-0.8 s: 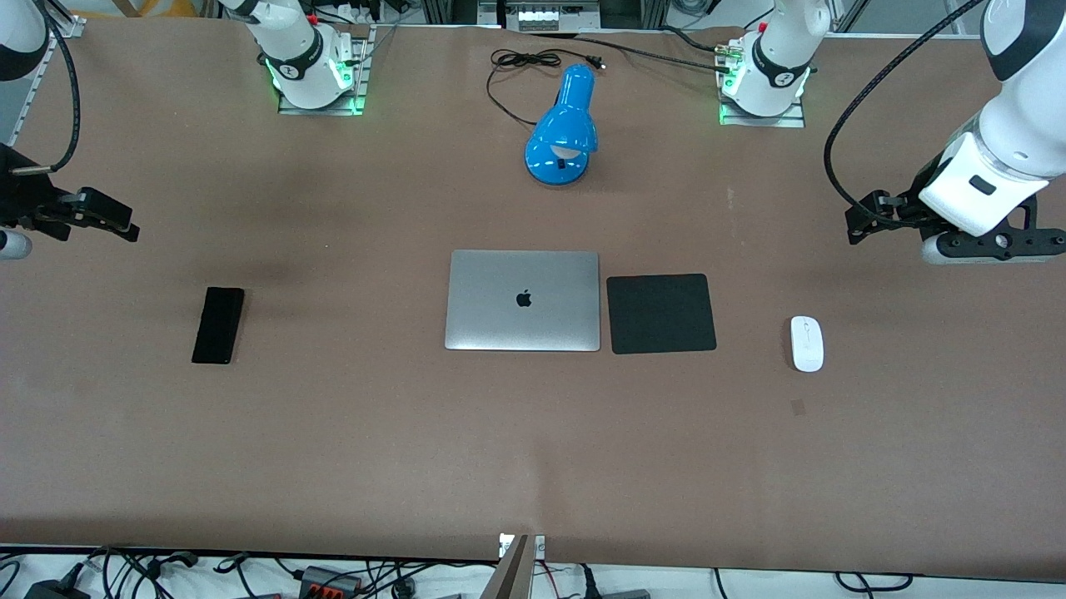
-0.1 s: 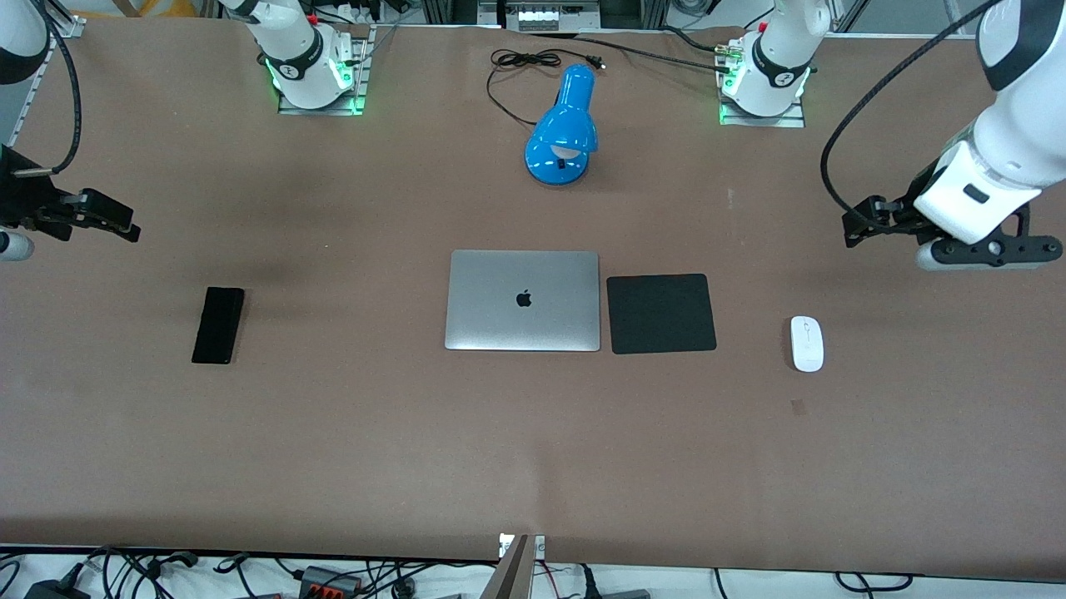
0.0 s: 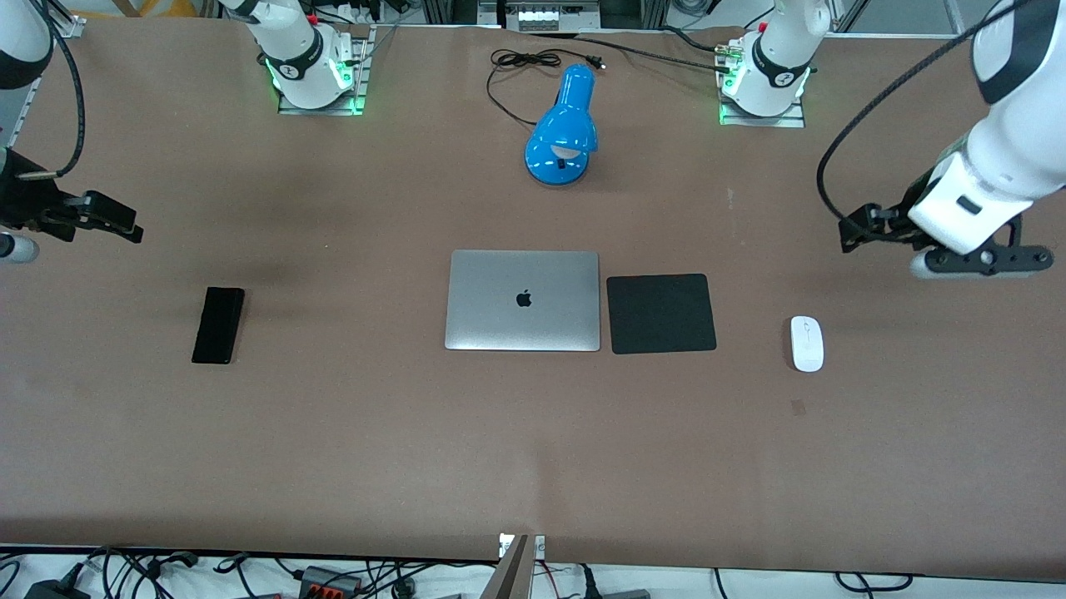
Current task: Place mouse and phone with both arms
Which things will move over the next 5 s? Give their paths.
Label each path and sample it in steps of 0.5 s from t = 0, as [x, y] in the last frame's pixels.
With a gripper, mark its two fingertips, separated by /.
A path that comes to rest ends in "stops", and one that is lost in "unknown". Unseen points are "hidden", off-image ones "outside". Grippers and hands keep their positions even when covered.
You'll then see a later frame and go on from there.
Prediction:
black smartphone: [218, 324] [218, 324] [218, 324] [218, 324] [218, 325] [220, 326] [231, 329] [291, 331] [381, 325] [402, 318] [407, 316]
white computer mouse: [806, 343] [806, 343] [806, 343] [806, 343] [806, 343] [805, 344] [792, 343] [723, 332] [659, 314] stops
robot's left gripper: [845, 249]/[909, 247] [809, 322]/[862, 321] [794, 340]/[842, 343] [788, 339]/[832, 343] [782, 337]/[826, 342] [785, 338]/[823, 342] [786, 342]/[813, 346] [697, 319]/[726, 324] [646, 306]/[673, 310] [645, 312]/[686, 316] [734, 311]/[789, 308]
robot's right gripper: [76, 236]/[137, 237] [124, 283]/[179, 284] [181, 313]/[226, 315] [197, 320]/[238, 323] [198, 325]/[240, 327] [203, 327]/[238, 329] [207, 330]/[242, 330] [281, 336]/[317, 336] [367, 325]/[402, 327] [383, 320]/[417, 321] [390, 318]/[430, 320]

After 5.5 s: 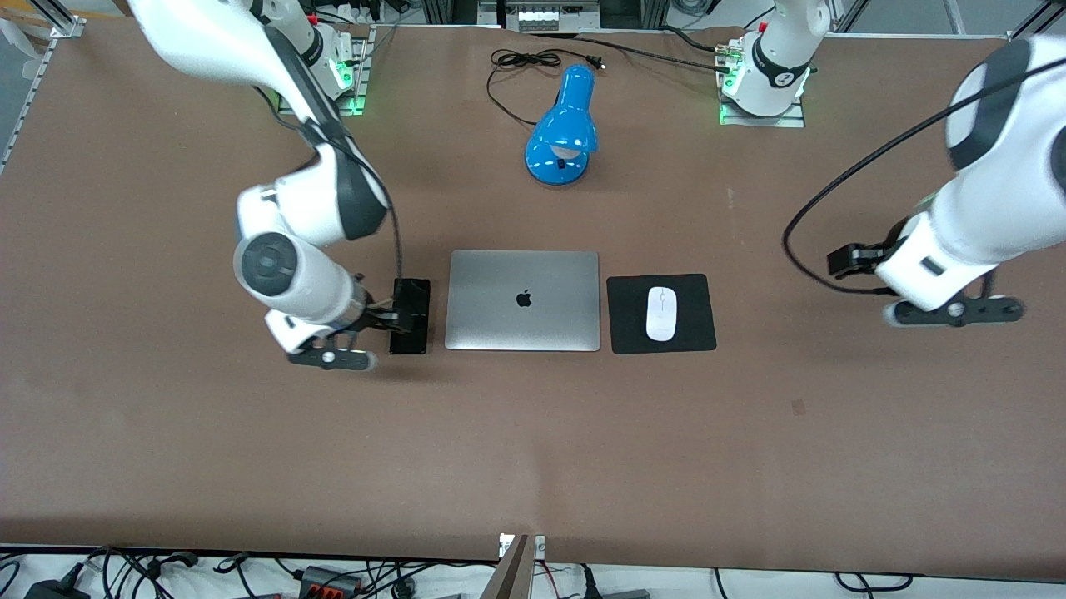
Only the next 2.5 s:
robot's left gripper: [836, 273]/[903, 270] [848, 258]/[916, 255] [861, 245]/[930, 240] [862, 228]/[926, 224] [867, 230]/[934, 232] [870, 229]/[938, 233]
robot's right gripper: [354, 323]/[401, 328] [225, 318]/[281, 322] [79, 311]/[143, 313] [40, 278]/[107, 279] [63, 236]/[128, 237] [65, 230]/[129, 230]

